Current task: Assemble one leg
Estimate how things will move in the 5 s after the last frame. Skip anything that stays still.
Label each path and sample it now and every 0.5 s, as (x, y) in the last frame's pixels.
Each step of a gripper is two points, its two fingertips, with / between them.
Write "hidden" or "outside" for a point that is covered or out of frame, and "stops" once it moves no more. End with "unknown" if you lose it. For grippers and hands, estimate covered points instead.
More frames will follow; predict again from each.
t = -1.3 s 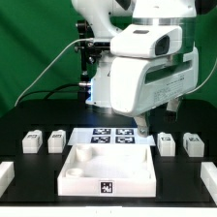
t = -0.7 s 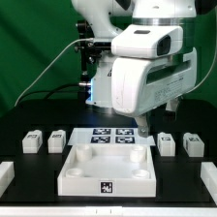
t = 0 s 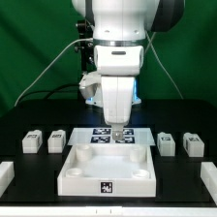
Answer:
white square tabletop: (109, 169) (109, 169) (109, 169) (109, 169) (111, 168) (123, 172) (143, 181) (160, 188) (165, 189) stops
robot gripper: (117, 140)/(118, 125) (112, 146)/(113, 134) (107, 151)/(107, 142) (103, 156)/(103, 149) (103, 155)/(103, 150) (112, 157)/(112, 153) (129, 163)/(128, 159) (143, 170)/(142, 166) (147, 175)/(145, 165) (147, 178)/(144, 163) (147, 180)/(143, 160)

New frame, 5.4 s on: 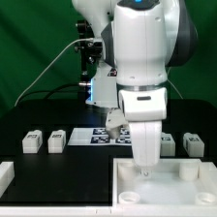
white table leg with tags: (194, 145) (194, 145) (194, 145) (194, 145) (194, 145) (194, 145) (194, 145) (194, 145) (194, 145) (196, 145) (200, 145)
robot gripper: (146, 179)/(142, 159) (156, 162)/(170, 148) (165, 145)/(198, 137) (171, 136)/(214, 131) (176, 136)/(215, 133) (179, 135)/(215, 134) (179, 136)/(215, 136) (181, 140)/(215, 140) (183, 144)/(215, 145) (186, 146)/(214, 147) (192, 146)/(209, 147)

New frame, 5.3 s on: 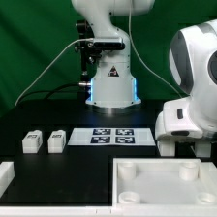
white table leg with tags: (200, 145) (196, 136) (192, 127) (190, 126) (191, 130) (199, 155) (209, 168) (208, 171) (208, 174) (204, 173) (202, 173)
robot gripper: (192, 146)/(209, 147) (187, 137)/(206, 136) (181, 128)/(203, 125) (179, 125)/(203, 122) (180, 127)/(204, 124) (188, 153)/(212, 150) (199, 164)/(215, 160) (198, 168)/(215, 164) (197, 171)/(215, 167) (187, 175)/(215, 168) (183, 177)/(215, 169)

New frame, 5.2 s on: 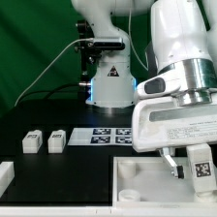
white table leg with tags: (202, 173) (202, 173) (202, 173) (204, 173) (206, 173) (207, 174) (208, 175) (209, 176) (210, 176) (208, 176) (207, 176)
robot gripper: (182, 177)/(215, 169) (180, 170)/(215, 163) (180, 163)/(215, 156) (189, 166)/(215, 160) (195, 167)/(215, 165) (196, 165)/(215, 170) (197, 164)/(215, 176) (193, 162)/(215, 175) (190, 163)/(215, 171) (191, 170)/(215, 172) (192, 172)/(215, 175)

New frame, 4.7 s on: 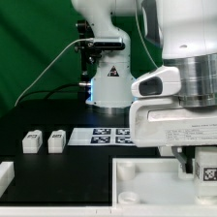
robot gripper: (192, 173)/(215, 173) (193, 171)/(215, 176) (201, 171)/(212, 182) (194, 167)/(215, 184) (185, 170)/(215, 175) (187, 174)/(215, 173) (194, 172)/(215, 176) (194, 170)/(215, 178) (193, 169)/(215, 180) (191, 168)/(215, 180) (182, 174)/(215, 174)

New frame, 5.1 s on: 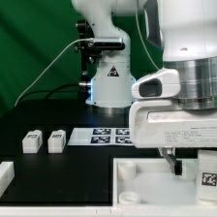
robot gripper: (180, 175)/(215, 174) (193, 172)/(215, 177) (197, 171)/(214, 181) (203, 171)/(212, 186) (197, 167)/(215, 183) (190, 170)/(215, 176) (196, 171)/(215, 175) (197, 170)/(214, 182) (196, 172)/(213, 184) (183, 175)/(215, 177) (182, 177)/(215, 175)

